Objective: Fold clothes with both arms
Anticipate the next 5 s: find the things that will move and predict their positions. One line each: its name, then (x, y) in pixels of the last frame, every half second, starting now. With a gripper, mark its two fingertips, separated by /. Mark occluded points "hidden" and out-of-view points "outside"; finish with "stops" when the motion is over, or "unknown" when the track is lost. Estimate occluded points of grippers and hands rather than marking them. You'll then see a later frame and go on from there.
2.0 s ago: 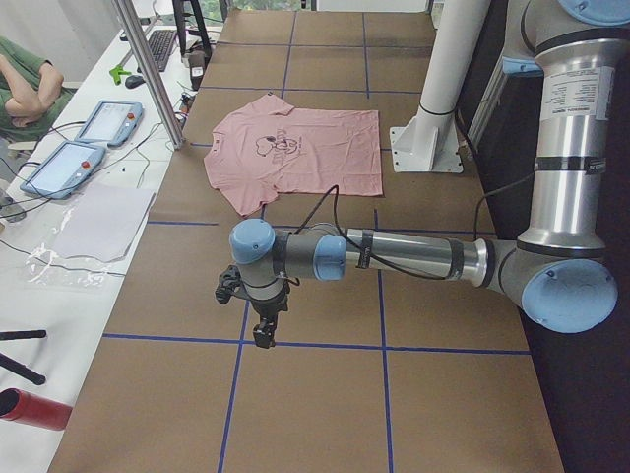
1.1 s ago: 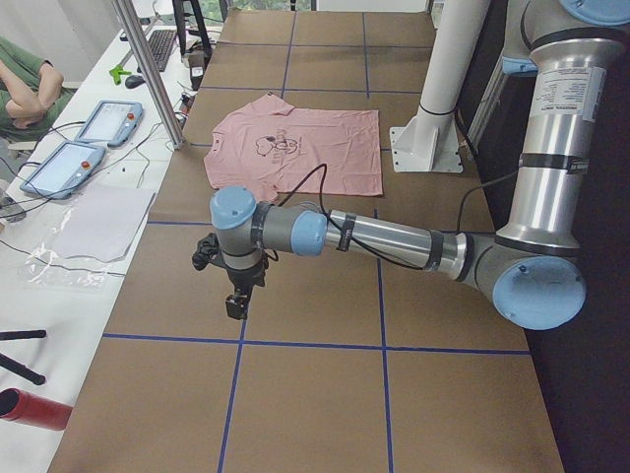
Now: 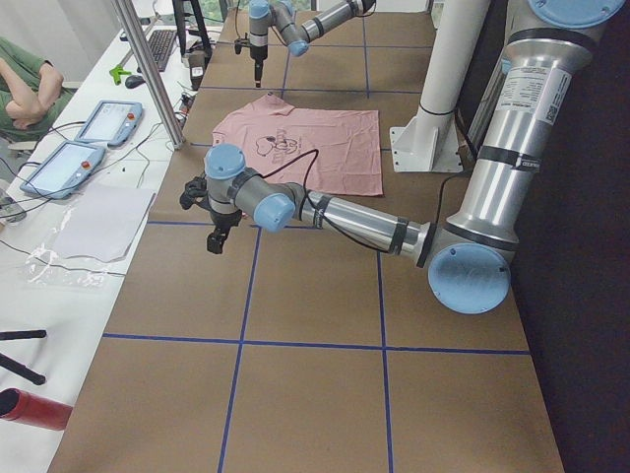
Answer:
robot's left gripper: (219, 251)/(234, 227) (218, 246)/(233, 221) (218, 245)/(233, 220) (218, 244)/(233, 220) (218, 244)/(233, 220) (218, 244)/(233, 220) (218, 245)/(233, 220) (218, 246)/(233, 221) (217, 245)/(233, 220) (224, 235)/(235, 210) (244, 212)/(247, 191)
robot's right gripper: (258, 87)/(259, 77) (262, 97)/(264, 87) (265, 99)/(266, 89) (267, 100)/(267, 90) (267, 99)/(268, 94) (266, 97)/(266, 97) (264, 101)/(264, 101) (253, 115)/(253, 115) (248, 122)/(248, 119) (248, 122)/(248, 112) (259, 100)/(263, 89)

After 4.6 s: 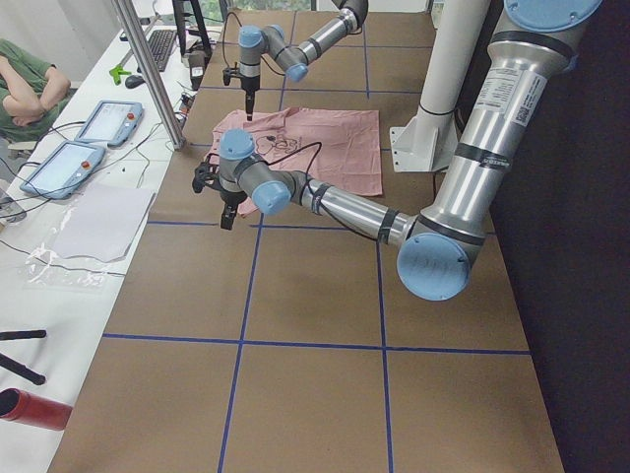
robot's left gripper: (229, 228)/(238, 204) (245, 211)/(247, 190) (241, 221)/(243, 202) (242, 221)/(244, 206) (243, 215)/(244, 209) (251, 186)/(251, 186) (251, 156)/(251, 155) (253, 155)/(252, 153) (260, 151)/(258, 133) (292, 159)/(290, 139) (311, 171)/(310, 152)
robot's right gripper: (249, 120)/(251, 109) (262, 93)/(266, 82) (264, 85)/(268, 74) (264, 84)/(269, 73) (265, 84)/(269, 74) (265, 85)/(269, 74) (266, 86)/(270, 76) (266, 86)/(270, 76) (269, 86)/(273, 77) (298, 90)/(301, 80) (339, 97)/(343, 88)

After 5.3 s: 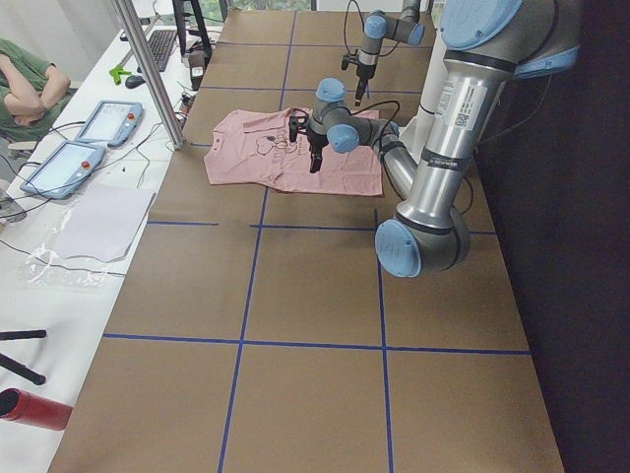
robot's left gripper: (312, 172)/(312, 152) (313, 171)/(312, 152) (313, 171)/(313, 151) (313, 171)/(313, 151) (313, 170)/(313, 150) (313, 170)/(313, 150) (313, 169)/(313, 149) (318, 174)/(316, 154) (354, 191)/(346, 172) (383, 197)/(372, 180) (385, 199)/(374, 183)
robot's right gripper: (357, 106)/(360, 96) (366, 114)/(368, 103) (369, 115)/(371, 105) (372, 116)/(374, 104) (374, 117)/(376, 107) (375, 117)/(376, 110) (373, 112)/(373, 112) (368, 108)/(368, 108) stops

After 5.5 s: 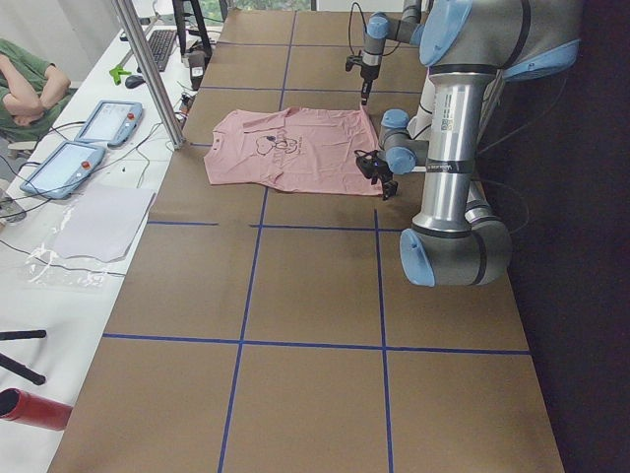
pink printed T-shirt: (296, 150) (296, 150) (296, 150) (302, 148) (308, 146) (311, 146) (302, 150) (290, 150) (282, 151) stops
robot's left gripper: (385, 199)/(374, 185) (384, 200)/(374, 187) (378, 194)/(377, 193) (377, 182)/(376, 182) (387, 159)/(387, 159) (400, 143)/(400, 143) (362, 142)/(362, 141) (308, 155)/(308, 155) (261, 173)/(261, 172) (245, 188)/(245, 187) (242, 185)/(242, 185)
robot's right gripper: (363, 105)/(363, 105) (363, 105)/(363, 105) (363, 105)/(363, 105) (363, 102)/(363, 102) (376, 89)/(376, 89) (382, 81)/(382, 81) (336, 84)/(336, 84) (290, 83)/(290, 83) (262, 90)/(262, 90) (251, 97)/(251, 97) (247, 98)/(247, 98)

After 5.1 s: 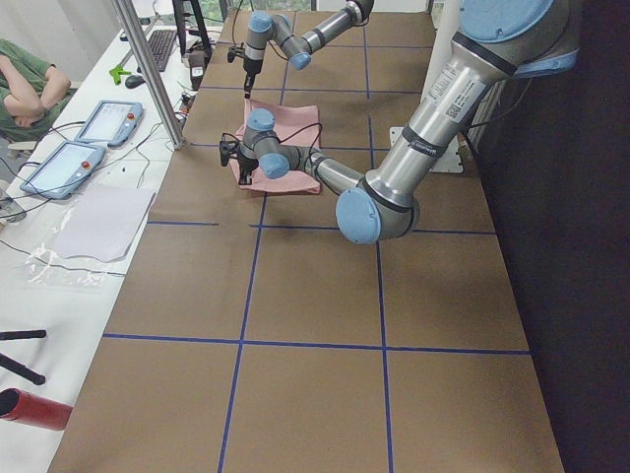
pink printed T-shirt: (279, 151) (279, 153) (279, 153) (279, 153) (279, 153) (279, 153) (280, 151) (281, 150) (286, 147) (311, 135) (325, 129)
robot's left gripper: (242, 185)/(242, 184) (241, 183)/(241, 181) (242, 189)/(240, 173) (243, 182)/(242, 161) (245, 180)/(243, 159) (246, 177)/(244, 156) (247, 174)/(245, 153) (248, 174)/(245, 153) (248, 173)/(246, 152) (249, 170)/(246, 149) (263, 166)/(261, 145)
robot's right gripper: (247, 98)/(247, 98) (245, 99)/(246, 97) (247, 102)/(251, 94) (277, 105)/(282, 97) (302, 110)/(307, 100) (309, 115)/(314, 104) (310, 114)/(314, 106) (312, 111)/(312, 111) (324, 105)/(324, 105) (367, 100)/(367, 100) (382, 100)/(382, 95)

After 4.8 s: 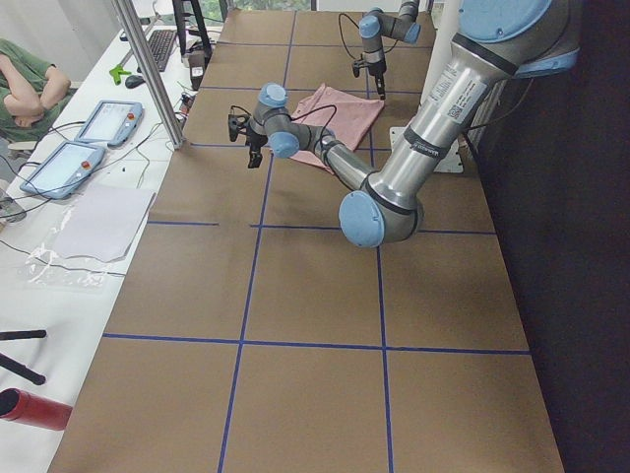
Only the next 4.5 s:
pink printed T-shirt: (325, 129) (325, 129) (324, 129) (324, 129) (323, 129) (323, 128) (322, 128) (314, 135) (305, 144) (295, 149)
robot's left gripper: (251, 168)/(249, 147) (295, 166)/(289, 147) (340, 175)/(328, 160) (346, 176)/(334, 162) (343, 174)/(331, 161) (341, 175)/(331, 164) (334, 169)/(334, 169) (304, 171)/(304, 171) (259, 170)/(259, 170) (230, 161)/(230, 161)
robot's right gripper: (382, 99)/(382, 98) (369, 95)/(371, 87) (350, 89)/(354, 82) (348, 88)/(352, 81) (348, 88)/(352, 80) (348, 88)/(352, 81) (348, 88)/(352, 81) (347, 88)/(351, 80) stops

